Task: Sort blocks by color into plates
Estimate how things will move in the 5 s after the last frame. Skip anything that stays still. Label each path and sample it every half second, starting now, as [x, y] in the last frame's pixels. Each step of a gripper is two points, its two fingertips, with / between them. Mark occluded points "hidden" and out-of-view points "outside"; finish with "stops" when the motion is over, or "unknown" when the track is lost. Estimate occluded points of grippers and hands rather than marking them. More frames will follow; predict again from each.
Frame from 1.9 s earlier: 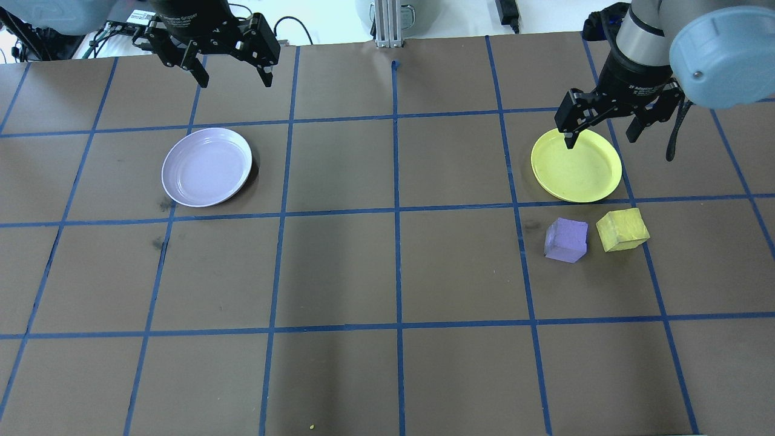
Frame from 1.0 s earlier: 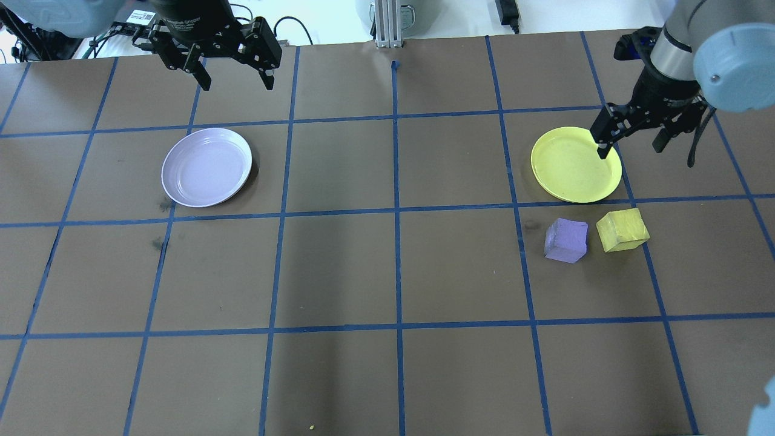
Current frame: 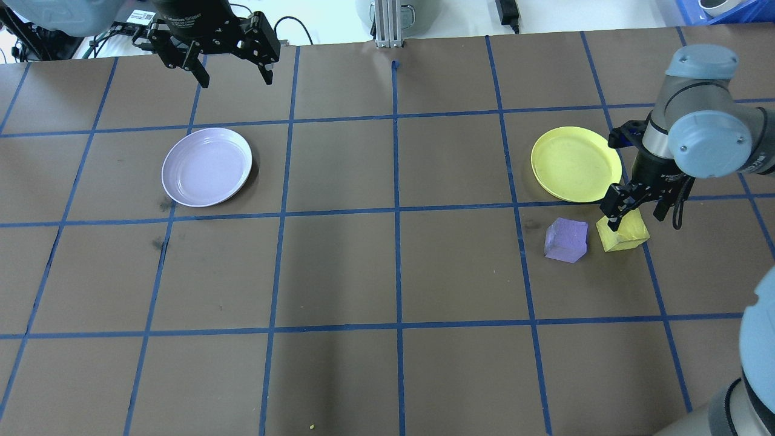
yellow block: [622, 229] [625, 231] [634, 215] [629, 174] [601, 151] [583, 155] [583, 168] stops
robot's left gripper: [209, 84]/[268, 81] [201, 77]/[261, 75] [200, 77]/[260, 77] [194, 78]/[254, 80] [193, 76]/[252, 82] [186, 80]/[245, 85] stops
robot's right gripper: [615, 228]/[659, 219] [627, 237]/[628, 237] [631, 233]/[631, 233] [637, 176]/[637, 176] [589, 156]/[589, 156] [560, 165]/[601, 158] [569, 159]/[611, 150] [569, 172]/[617, 174] [554, 225]/[602, 230] [565, 247]/[579, 248] [568, 242]/[568, 242]

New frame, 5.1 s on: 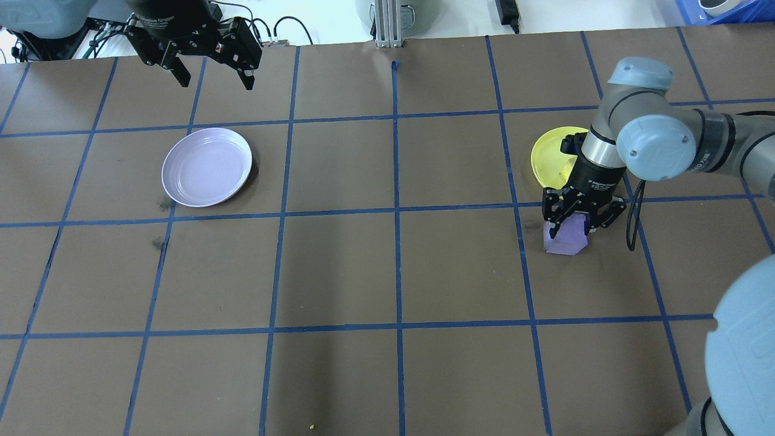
purple block: [566, 234] [526, 201] [446, 196] [379, 218] [347, 231] stops
robot's left gripper: [190, 83]/[249, 85] [187, 87]/[247, 90] [186, 96]/[245, 99] [165, 101]/[225, 103] [159, 104]/[218, 105] [162, 114]/[221, 115] [183, 128]/[238, 128] [250, 165]/[302, 168] [296, 198]/[342, 204] [304, 207]/[349, 215] [319, 212]/[362, 222]
robot's right gripper: [567, 240]/[567, 240] [534, 202]/[534, 202] [438, 197]/[438, 197] [363, 223]/[364, 223] [322, 225]/[367, 236] [332, 206]/[377, 218] [405, 157]/[453, 165] [502, 122]/[555, 116] [532, 105]/[588, 97] [535, 104]/[594, 99] [535, 104]/[594, 99]

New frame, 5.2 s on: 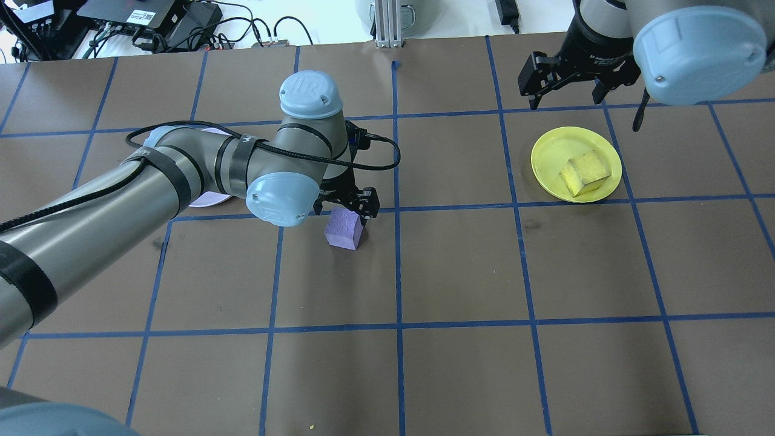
purple block: [344, 228] [344, 228] [344, 227] [340, 221] [313, 187] [248, 132] [207, 119] [201, 129] [204, 142] [207, 154] [209, 167]
robot's left gripper: [324, 213]/[366, 224] [324, 221]/[365, 231] [337, 228]/[355, 232] [345, 225]/[345, 225] [317, 192]/[317, 192] [249, 119]/[249, 119] [201, 121]/[201, 121] [199, 131]/[199, 131] [205, 142]/[205, 142] [187, 152]/[219, 152] [181, 153]/[221, 153]

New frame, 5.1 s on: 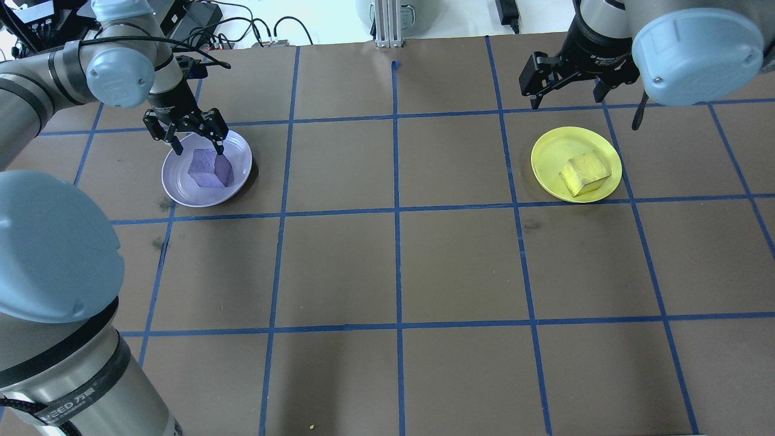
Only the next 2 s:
robot's left gripper: [180, 152]/[220, 152] [154, 124]/[201, 131] [146, 96]/[207, 99] [146, 89]/[211, 89] [150, 91]/[216, 91]
robot's right gripper: [536, 103]/[595, 98] [536, 107]/[594, 101] [532, 128]/[591, 123] [529, 134]/[588, 130] [529, 133]/[588, 130]

